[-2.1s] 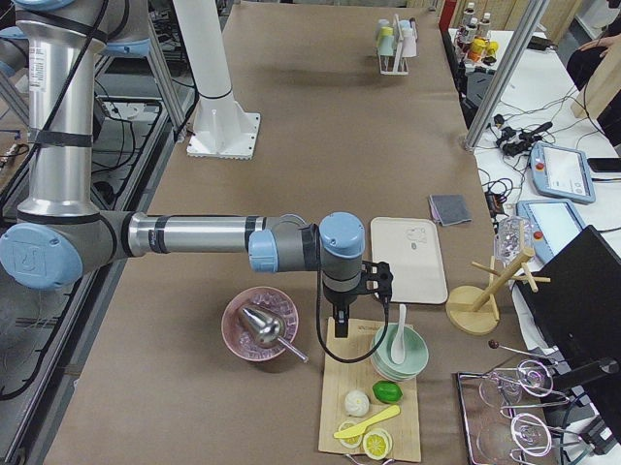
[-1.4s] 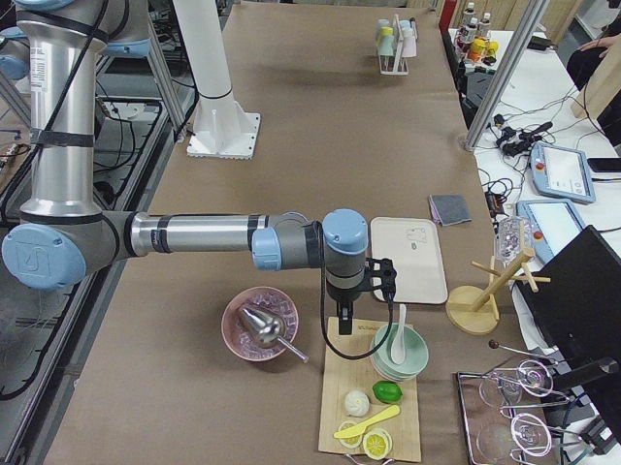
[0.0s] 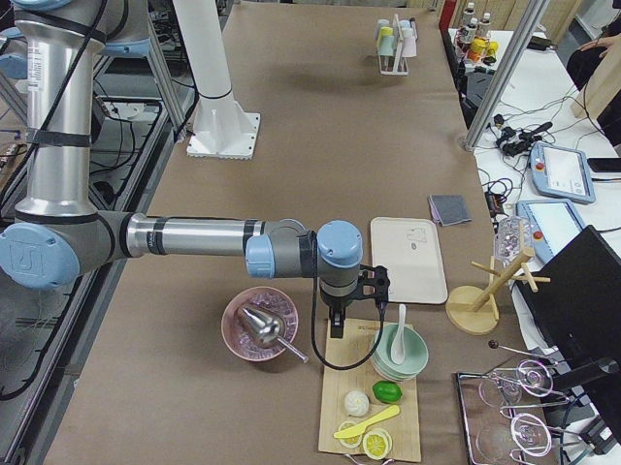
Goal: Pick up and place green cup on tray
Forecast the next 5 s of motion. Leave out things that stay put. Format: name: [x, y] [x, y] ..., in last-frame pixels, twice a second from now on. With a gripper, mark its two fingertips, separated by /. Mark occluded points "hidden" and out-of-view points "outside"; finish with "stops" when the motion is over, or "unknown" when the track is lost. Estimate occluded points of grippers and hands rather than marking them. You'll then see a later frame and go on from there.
robot's left gripper: outside outside/[380, 4] [386, 14]/[376, 25] [392, 22]/[376, 36] [384, 35]/[367, 44] [364, 47]/[352, 50] [361, 48]/[349, 48] [361, 59]/[352, 57] [365, 57]/[358, 55] [370, 52]/[362, 50] [377, 50]/[369, 49]
robot's right gripper: [341, 297]/[341, 332] [364, 273]/[368, 305] [377, 275]/[383, 303] [385, 279]/[392, 305] [386, 281]/[395, 306] [393, 283]/[401, 308] [392, 284]/[401, 308] [391, 287]/[399, 311] [391, 289]/[399, 313] [390, 294]/[399, 318] [393, 286]/[401, 310]

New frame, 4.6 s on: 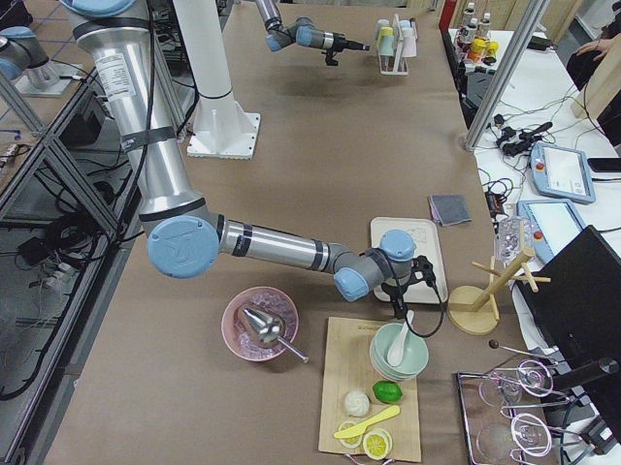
cream rectangular tray: [408, 260] [408, 260] [408, 260] [407, 260] [403, 259] [399, 259] [403, 253] [408, 238] [407, 208] [405, 182] [397, 163]
robot's left gripper: [371, 52]/[363, 50] [379, 50]/[370, 48] [385, 55]/[376, 54] [388, 55]/[379, 54] [392, 55]/[383, 54] stops
robot's right gripper: [391, 292]/[400, 316] [392, 286]/[401, 310] [388, 293]/[396, 317] [391, 297]/[396, 310] [392, 300]/[394, 309] [393, 305]/[394, 307] [400, 299]/[401, 301] [409, 272]/[409, 274] [410, 227]/[410, 228] [399, 197]/[399, 199] [379, 167]/[379, 168]

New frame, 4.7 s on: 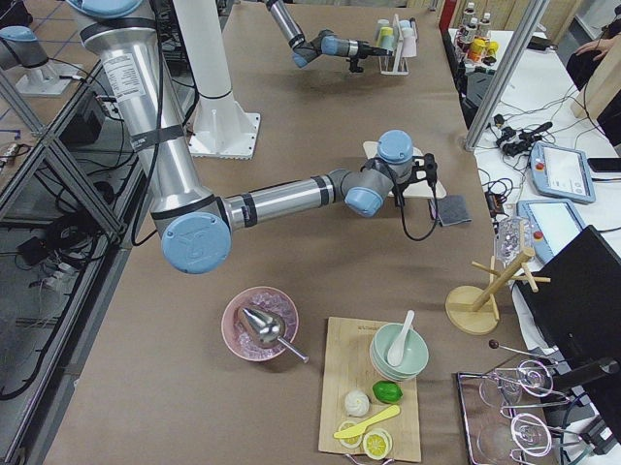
cream rectangular tray: [404, 170] [392, 158] [380, 146] [370, 137] stops
green cup: [386, 46] [386, 46] [386, 46] [386, 45] [387, 40] [388, 36] [387, 29] [386, 22] [385, 26] [385, 33] [384, 47]
robot's left gripper: [394, 56]/[385, 56] [394, 56]/[386, 56] [394, 56]/[387, 55] [395, 54]/[388, 53] [397, 50]/[390, 49] [398, 46]/[392, 45] [399, 41]/[393, 40] [396, 34]/[390, 33] [393, 24]/[388, 26] [392, 32]/[386, 39] [395, 46]/[388, 57]
robot's right gripper: [390, 183]/[390, 184] [371, 160]/[371, 161] [362, 156]/[362, 157] [359, 160]/[359, 161] [357, 159]/[357, 164] [364, 156]/[364, 178] [368, 177]/[371, 197] [356, 212]/[364, 232] [336, 266]/[342, 295] [327, 292]/[329, 325] [325, 297]/[326, 331]

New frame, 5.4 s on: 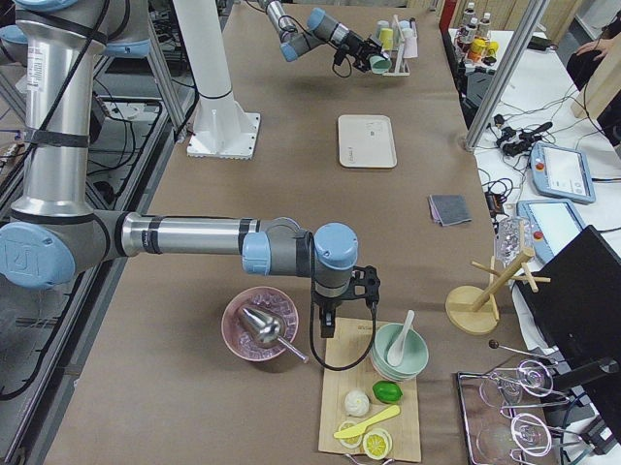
green cup: [378, 63] [374, 76] [369, 89] [367, 101] [367, 109] [367, 112] stops
robot's left gripper: [389, 66]/[380, 78] [386, 81]/[375, 94] [380, 91]/[368, 105] [380, 102]/[368, 116] [380, 110]/[369, 124] [379, 114]/[370, 127] stops

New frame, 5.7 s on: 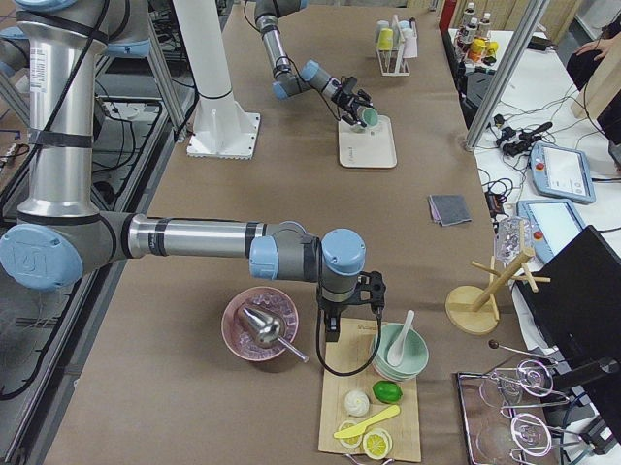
green cup: [367, 116] [366, 119] [364, 121] [364, 124] [363, 127] [362, 131] stops
robot's left gripper: [377, 115]/[368, 129] [377, 115]/[369, 129] [375, 118]/[366, 131] [373, 122]/[364, 135] [370, 125]/[361, 138] [370, 125]/[360, 139] [370, 123]/[360, 137] [377, 108]/[366, 124] [401, 73]/[390, 86] [412, 27]/[404, 40] outside/[407, 5]

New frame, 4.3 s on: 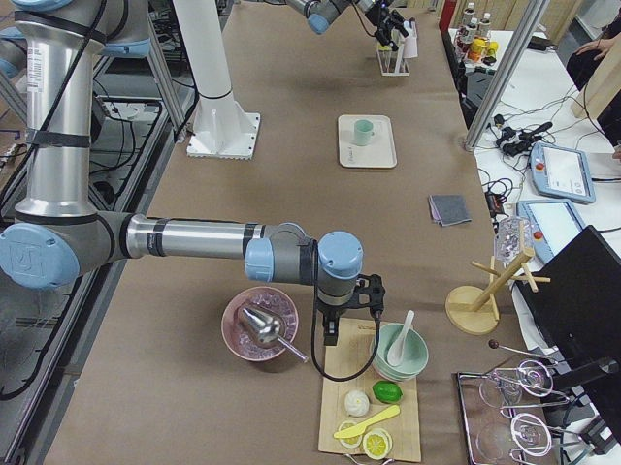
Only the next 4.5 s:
robot's left gripper: [409, 41]/[399, 54] [414, 5]/[408, 17] outside outside outside outside outside outside outside outside

